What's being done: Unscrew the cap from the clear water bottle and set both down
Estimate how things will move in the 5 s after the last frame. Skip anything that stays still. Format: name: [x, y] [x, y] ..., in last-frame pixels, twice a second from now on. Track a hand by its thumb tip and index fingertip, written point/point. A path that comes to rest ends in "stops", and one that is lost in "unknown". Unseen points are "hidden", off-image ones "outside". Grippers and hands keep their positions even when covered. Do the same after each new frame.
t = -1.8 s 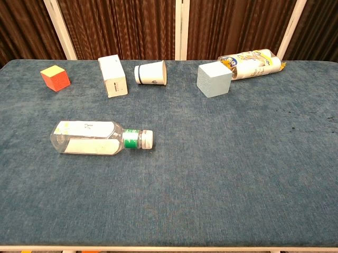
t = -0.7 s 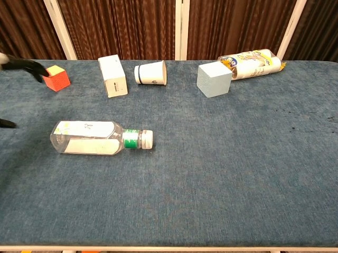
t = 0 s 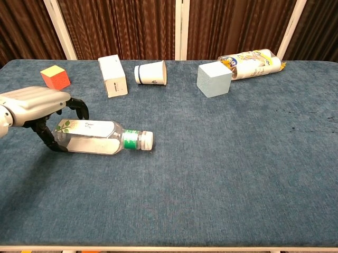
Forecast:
clear plastic bottle with green label: [97, 138] [100, 134] [103, 107] [111, 62] [122, 46] [128, 44] [132, 48] [136, 51] [136, 52] [134, 49] [132, 48]
white bottle cap: [147, 141] [151, 135] [153, 92] [160, 22] [168, 1] hidden hidden [186, 0] [187, 1] [185, 0] [183, 0]
left robot hand: [67, 150]/[86, 118] [77, 147]/[90, 117] [84, 125]/[92, 95] [92, 90]/[95, 56] [105, 78]/[105, 42] [113, 76]/[111, 41] [116, 79]/[116, 44] [117, 82]/[118, 46] [117, 82]/[119, 48] [116, 80]/[117, 45] [114, 79]/[115, 43]

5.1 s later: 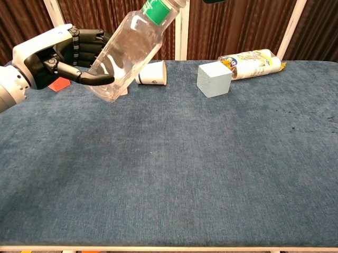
clear plastic bottle with green label: [132, 48] [135, 50] [133, 47] [132, 45] [132, 44] [131, 43] [128, 43] [123, 64] [117, 105] [112, 125] [111, 124]
white bottle cap: [182, 0] [188, 0] hidden hidden hidden hidden hidden hidden [245, 22] [233, 66] [213, 111]
left robot hand: [114, 79]/[115, 43] [116, 80]/[117, 45] [115, 77]/[116, 42] [115, 75]/[115, 40] [115, 74]/[115, 40] [114, 74]/[114, 40] [113, 74]/[112, 40] [105, 89]/[107, 56] [95, 120]/[107, 90] [89, 124]/[108, 93] [42, 98]/[60, 62]
right robot hand: [203, 1]/[185, 0] [201, 0]/[184, 0] outside outside outside outside outside outside [254, 25]/[236, 19] [244, 72]/[224, 59] [222, 115]/[206, 104]

